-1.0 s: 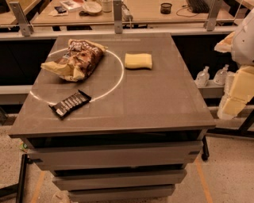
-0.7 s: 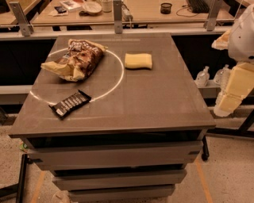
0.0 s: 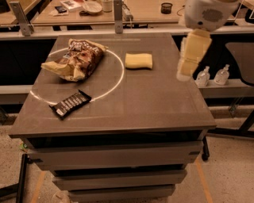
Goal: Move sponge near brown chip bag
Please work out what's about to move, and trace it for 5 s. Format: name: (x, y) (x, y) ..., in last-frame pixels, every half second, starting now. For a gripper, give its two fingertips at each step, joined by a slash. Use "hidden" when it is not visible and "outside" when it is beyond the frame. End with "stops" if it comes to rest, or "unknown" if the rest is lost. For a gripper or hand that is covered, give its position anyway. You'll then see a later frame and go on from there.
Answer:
robot gripper: (183, 79)/(179, 22) (163, 61)/(164, 16) (155, 54)/(157, 16) (153, 52)/(156, 18) (153, 57)/(158, 24) (154, 63)/(158, 30) (153, 68)/(156, 36) (152, 72)/(153, 41) (149, 75)/(150, 44) (145, 73)/(145, 51) (142, 71)/(143, 55)

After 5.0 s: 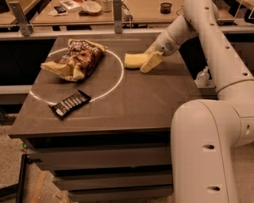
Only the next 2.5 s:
yellow sponge: (139, 61) (131, 56) (123, 50) (115, 48) (105, 52) (98, 55)
robot gripper: (142, 71)/(143, 55) (136, 65)/(137, 50) (129, 59)/(131, 44) (122, 56)/(123, 42) (112, 60)/(114, 46) (106, 62)/(108, 49)

